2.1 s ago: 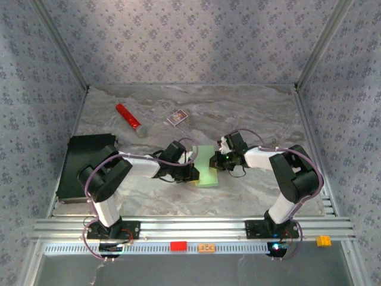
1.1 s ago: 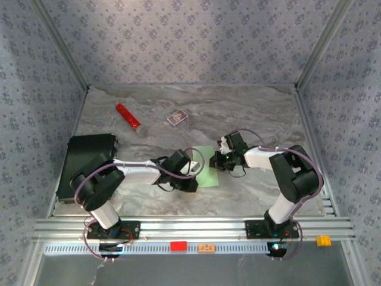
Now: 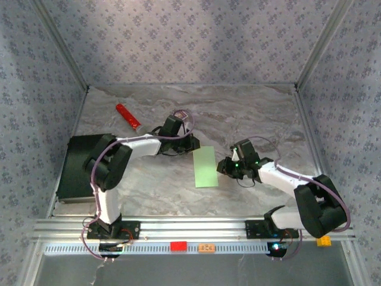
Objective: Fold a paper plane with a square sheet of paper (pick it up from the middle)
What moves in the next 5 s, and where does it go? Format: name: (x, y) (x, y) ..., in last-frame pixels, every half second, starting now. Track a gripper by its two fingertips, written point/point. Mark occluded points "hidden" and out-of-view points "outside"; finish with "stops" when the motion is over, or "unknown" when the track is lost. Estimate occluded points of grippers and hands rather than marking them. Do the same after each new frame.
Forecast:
robot's left gripper: (199, 147)/(200, 147) (200, 148)/(201, 147) (199, 150)/(200, 149) (199, 150)/(200, 149) (199, 150)/(200, 149) (199, 150)/(200, 149) (199, 150)/(200, 149) (198, 147)/(205, 145) (189, 149)/(196, 148) (187, 152)/(195, 151) (197, 163)/(205, 165)
robot's right gripper: (217, 169)/(221, 171) (215, 177)/(219, 179) (213, 178)/(219, 182) (213, 180)/(218, 183) (210, 177)/(215, 180) (207, 167)/(212, 171) (208, 167)/(211, 169) (210, 169)/(211, 170) (209, 169)/(210, 170) (205, 163)/(207, 165) (207, 165)/(209, 166)

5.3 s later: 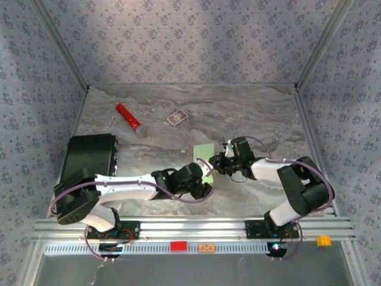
robot's left gripper: (201, 178)/(210, 186) (205, 179)/(214, 192) (204, 176)/(212, 188) (205, 179)/(209, 184) (205, 178)/(205, 178) (201, 177)/(201, 177) (201, 176)/(203, 177) (200, 175)/(203, 176) (201, 174)/(204, 175) stops
robot's right gripper: (207, 165)/(209, 166) (207, 165)/(209, 166) (207, 165)/(209, 167) (207, 165)/(209, 167) (208, 162)/(211, 165) (215, 165)/(217, 167) (208, 174)/(209, 175) (207, 173)/(208, 173) (207, 173)/(208, 173) (209, 175)/(210, 176) (211, 180)/(212, 181)

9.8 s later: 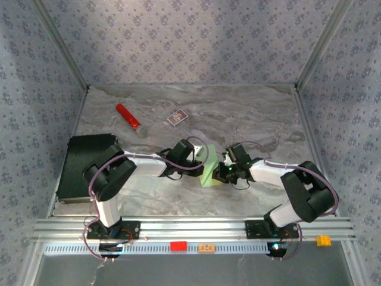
robot's right gripper: (213, 177)/(214, 178) (213, 177)/(214, 178) (213, 177)/(214, 178) (213, 177)/(214, 178) (211, 166)/(211, 166) (208, 166)/(208, 166) (211, 167)/(212, 167) (215, 163)/(216, 164) (219, 161)/(219, 161) (222, 157)/(222, 158) (211, 166)/(211, 167)

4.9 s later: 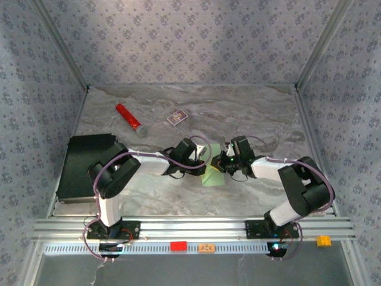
robot's left gripper: (205, 170)/(205, 170) (204, 170)/(205, 170) (202, 164)/(204, 164) (211, 177)/(212, 177) (209, 180)/(210, 181) (208, 182)/(209, 182) (204, 186)/(205, 186) (208, 175)/(209, 175) stops
robot's right gripper: (210, 164)/(211, 164) (212, 169)/(212, 169) (212, 169)/(212, 169) (212, 169)/(212, 169) (212, 169)/(213, 169) (213, 168)/(213, 169) (214, 168)/(214, 169) (214, 168)/(214, 168) (214, 168)/(214, 169) (211, 169)/(212, 169) (219, 164)/(220, 164)

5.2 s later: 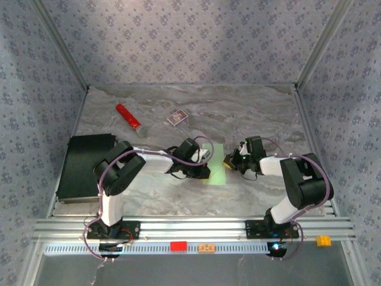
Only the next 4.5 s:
robot's left gripper: (209, 177)/(209, 177) (209, 177)/(209, 177) (209, 178)/(209, 178) (214, 174)/(215, 174) (210, 179)/(211, 179) (204, 184)/(205, 184) (202, 182)/(202, 182) (210, 165)/(210, 165) (208, 170)/(208, 170) (209, 174)/(209, 174)
robot's right gripper: (223, 161)/(224, 162) (218, 160)/(219, 160) (216, 166)/(217, 167) (216, 166)/(217, 167) (216, 166)/(217, 167) (216, 166)/(217, 167) (216, 166)/(216, 166) (219, 161)/(222, 163) (221, 170)/(225, 172) (219, 175)/(224, 178)

